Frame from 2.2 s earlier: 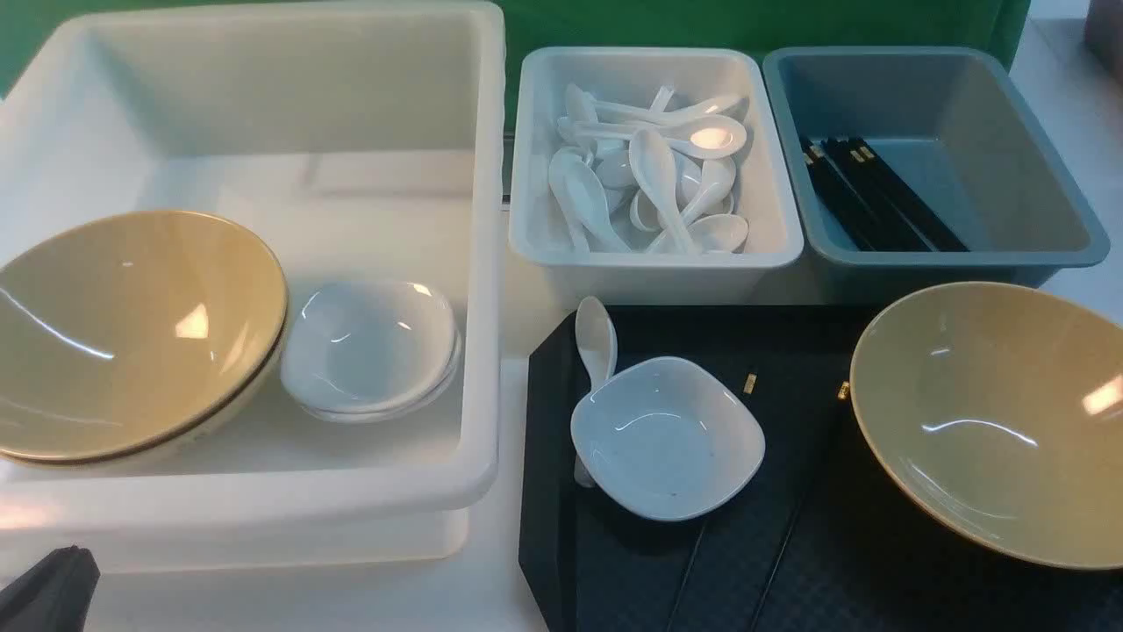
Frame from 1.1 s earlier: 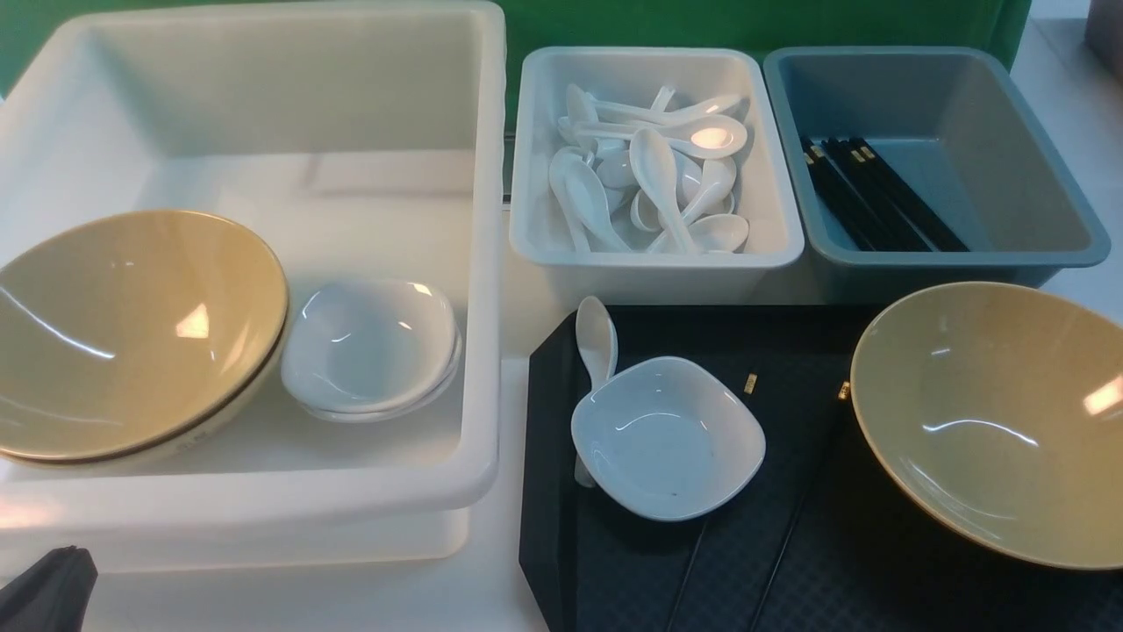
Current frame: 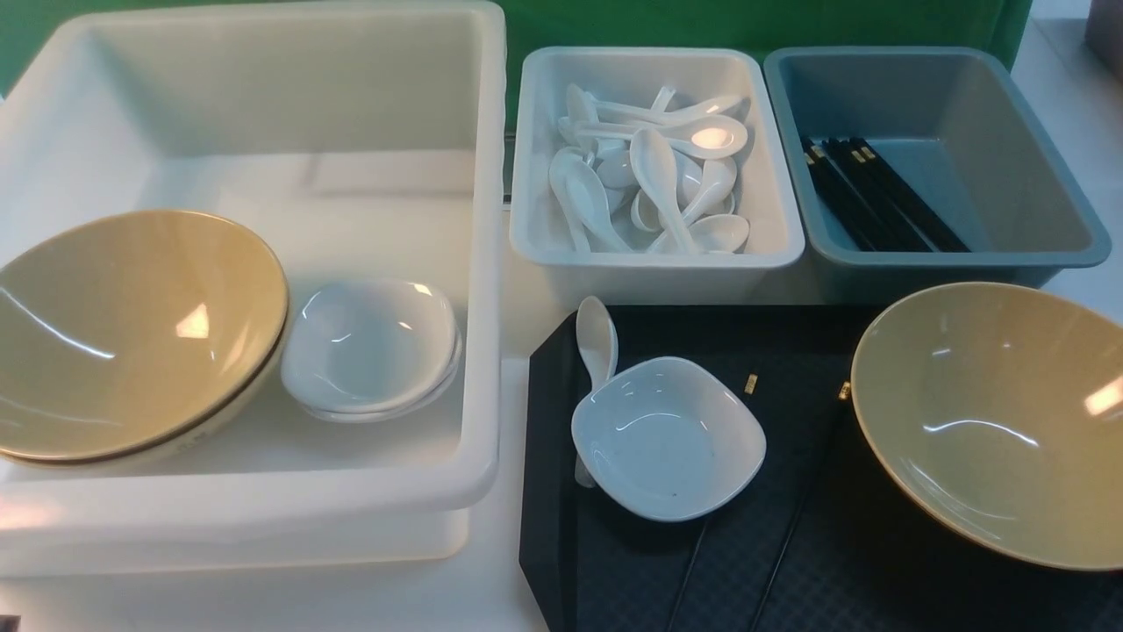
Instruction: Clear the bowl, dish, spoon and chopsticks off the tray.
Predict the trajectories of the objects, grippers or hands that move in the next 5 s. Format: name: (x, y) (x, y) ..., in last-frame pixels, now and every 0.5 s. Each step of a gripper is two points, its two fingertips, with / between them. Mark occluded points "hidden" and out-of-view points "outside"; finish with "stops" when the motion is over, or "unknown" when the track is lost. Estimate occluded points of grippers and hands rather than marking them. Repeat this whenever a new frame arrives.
small white dish: (669, 439) (669, 439) (669, 439) (669, 439) (669, 439) (669, 439) (683, 442) (702, 424) (676, 292) (563, 144) (379, 276)
black chopstick with gold band: (711, 500) (711, 500) (711, 500) (711, 500) (711, 500) (711, 500) (730, 501) (751, 502) stops
robot's left gripper: outside outside (113, 55)/(113, 55) (646, 291)/(646, 291) (784, 341)/(802, 348) (680, 334)/(723, 364) (622, 363)/(665, 404) (660, 382)/(667, 389) (688, 286)/(689, 287) (382, 24)/(384, 25) (314, 243)/(316, 243)

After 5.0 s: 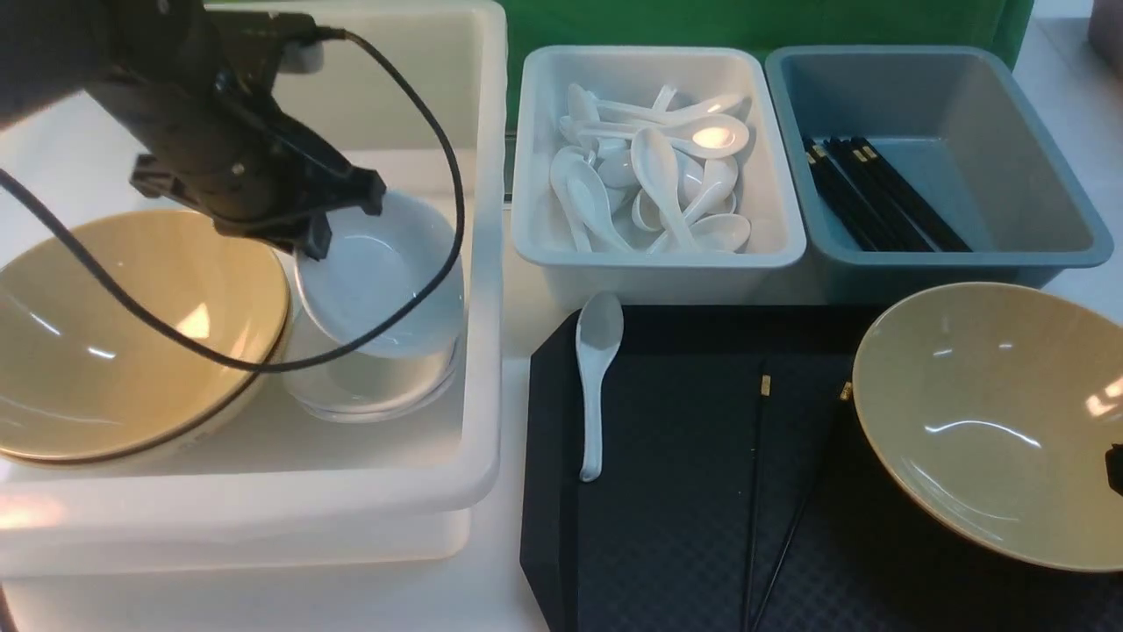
small white dish: (379, 276) (378, 319) (368, 344) stops
large tan bowl: (1014, 425) (1014, 425) (1014, 425) (1007, 424) (970, 421) (956, 284) (468, 149) (119, 244) (120, 322) stops
robot's left gripper: (314, 243)/(316, 243) (290, 248)/(345, 254) (215, 103)/(260, 108) (207, 224)/(211, 225) (205, 273)/(205, 273) (120, 243)/(120, 243) (146, 439)/(146, 439) (285, 556)/(285, 556) (281, 545)/(281, 545) (258, 512)/(258, 512) (354, 545)/(354, 545)
robot's right gripper: outside (1116, 469)/outside outside outside (1090, 429)/outside (1115, 220)/outside (504, 92)/(512, 91) (244, 208)/(254, 207) (254, 200)/(321, 171) outside (928, 453)/(970, 442)

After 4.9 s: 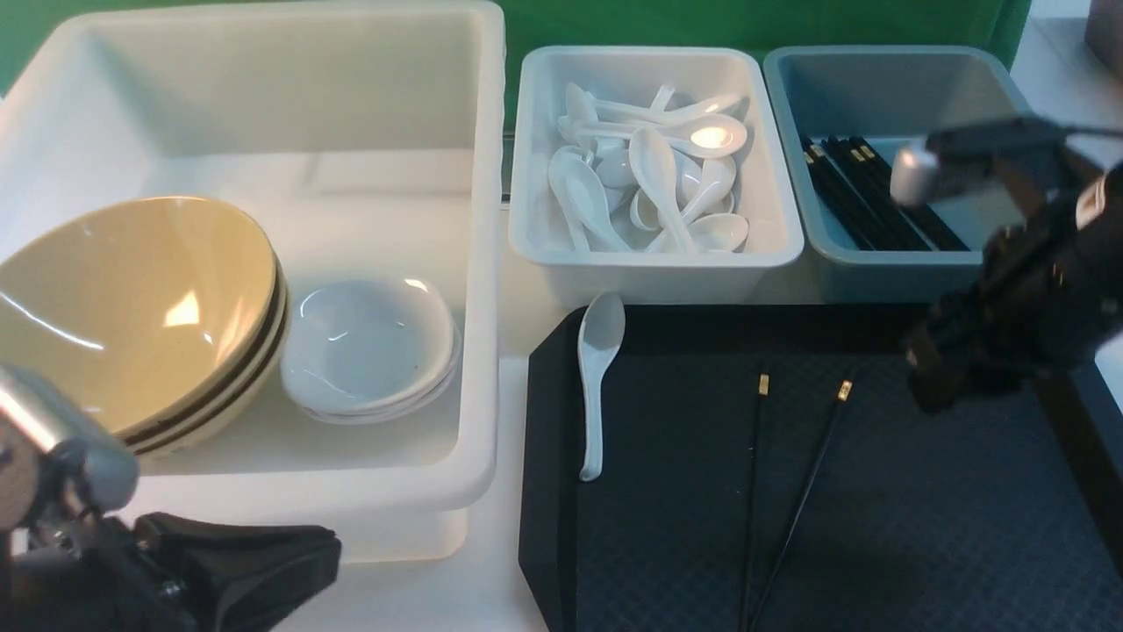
white soup spoon: (598, 379) (598, 379) (598, 379) (612, 380) (645, 382) (678, 384) (678, 325) (670, 250) (669, 235) stops
black chopstick with gold band: (800, 504) (800, 504) (800, 504) (800, 504) (800, 504) (800, 504) (800, 504) (800, 504) (800, 504) (800, 504) (756, 498)
robot's left gripper: (322, 549)/(322, 549) (519, 433)/(519, 433) (619, 314)/(640, 329) (589, 375)/(633, 409) (606, 426)/(636, 448) (638, 448)/(641, 450) (680, 143)/(687, 148) (579, 98)/(610, 123) (313, 216)/(313, 216) (187, 527)/(187, 527) (220, 505)/(220, 505)
robot's right gripper: (917, 380)/(959, 370) (1004, 545)/(1047, 528) (1027, 500)/(1058, 489) (1027, 502)/(1059, 490) (1027, 505)/(1061, 493) (1028, 508)/(1062, 495) (1019, 495)/(1054, 483) (979, 435)/(1013, 428) (827, 488)/(883, 482) (755, 503)/(831, 490) (703, 496)/(777, 486)

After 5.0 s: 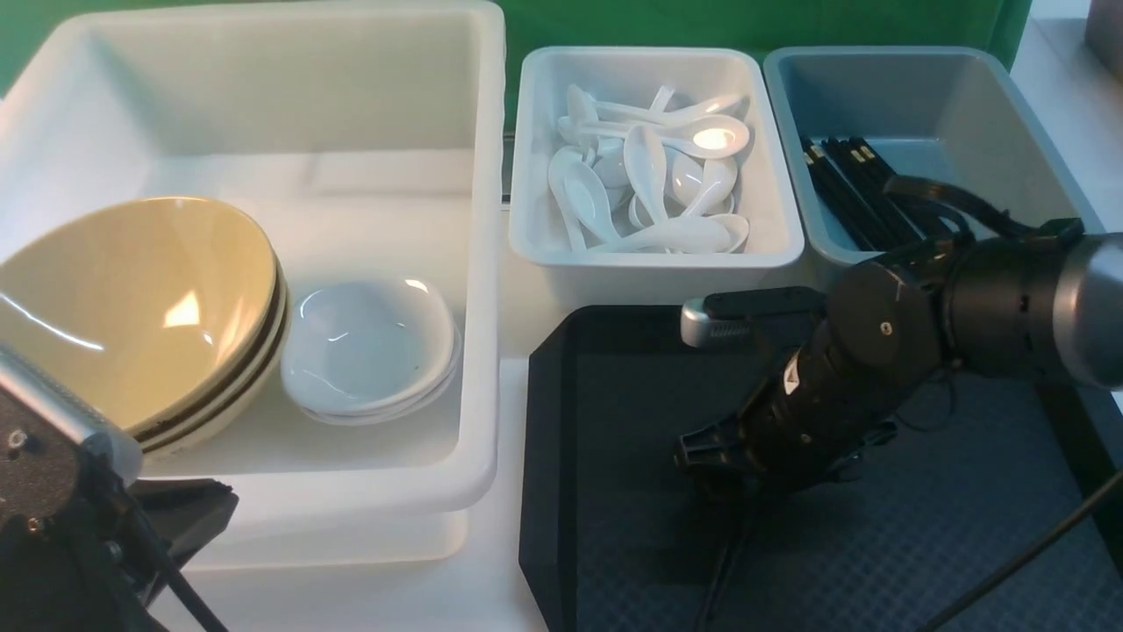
black chopstick with gold band: (739, 499) (722, 494) (805, 491) (812, 488) (791, 511) (765, 535) (761, 507) (787, 408) (841, 269) (853, 211) (853, 211)
black chopstick with gold band: (758, 499) (735, 489) (809, 458) (807, 457) (805, 456) (805, 456) (805, 456) (805, 456) (805, 456) (805, 458) (806, 415)
robot's left gripper: (219, 505)/(219, 505) (223, 501)/(223, 501) (224, 492)/(224, 492) (223, 497)/(223, 497) (239, 503)/(239, 503) (241, 496)/(241, 496) stops
robot's right gripper: (706, 495)/(780, 486) (718, 500)/(734, 490) (809, 472)/(813, 469) (776, 444)/(791, 429) (764, 442)/(807, 410) (710, 466)/(746, 424) (686, 507)/(697, 489) (736, 141)/(744, 131) (902, 39)/(965, 25) (758, 412)/(783, 390) (741, 433)/(747, 427)

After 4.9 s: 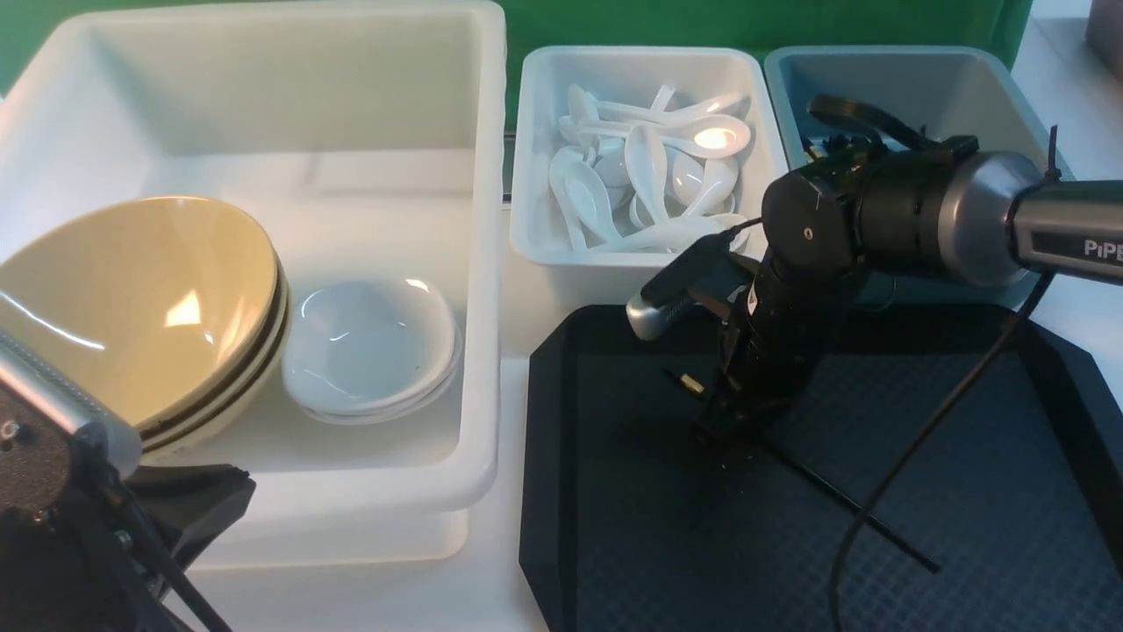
black chopstick with gold band: (800, 469) (842, 67) (852, 113) (862, 159) (872, 205) stops
robot's left gripper: (238, 490)/(238, 490) (242, 471)/(242, 471) (227, 457)/(227, 457) (227, 457)/(227, 457) (228, 456)/(228, 456) (226, 459)/(226, 459) (226, 461)/(226, 461) (226, 461)/(226, 461) (83, 452)/(83, 452) (89, 574)/(89, 574) (89, 574)/(89, 574)
robot's right gripper: (740, 428)/(746, 422) (795, 1)/outside outside outside (1080, 419)/(1086, 417) outside outside stops

